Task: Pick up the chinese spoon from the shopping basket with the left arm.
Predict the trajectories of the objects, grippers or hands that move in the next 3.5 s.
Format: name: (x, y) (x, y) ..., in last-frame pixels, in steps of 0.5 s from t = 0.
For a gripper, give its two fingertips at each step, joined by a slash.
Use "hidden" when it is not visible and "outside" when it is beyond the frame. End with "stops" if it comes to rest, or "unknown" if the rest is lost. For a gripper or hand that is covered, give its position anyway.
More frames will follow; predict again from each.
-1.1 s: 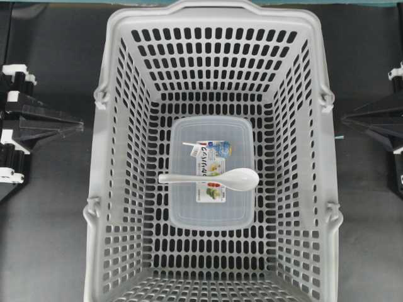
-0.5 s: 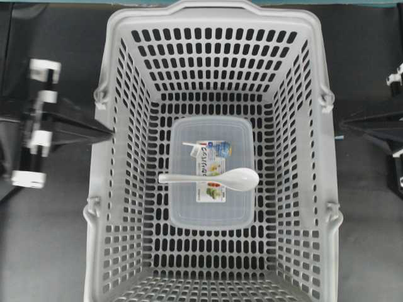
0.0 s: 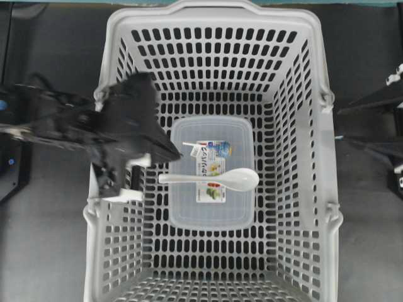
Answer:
white chinese spoon: (211, 179) (211, 179) (211, 179) (211, 179) (212, 174) (216, 170) stops
left gripper: (181, 155)/(179, 158) (185, 161)/(183, 166) (188, 168)/(187, 174) (191, 174)/(191, 182) (191, 170)/(191, 177) (194, 165)/(194, 173) stops

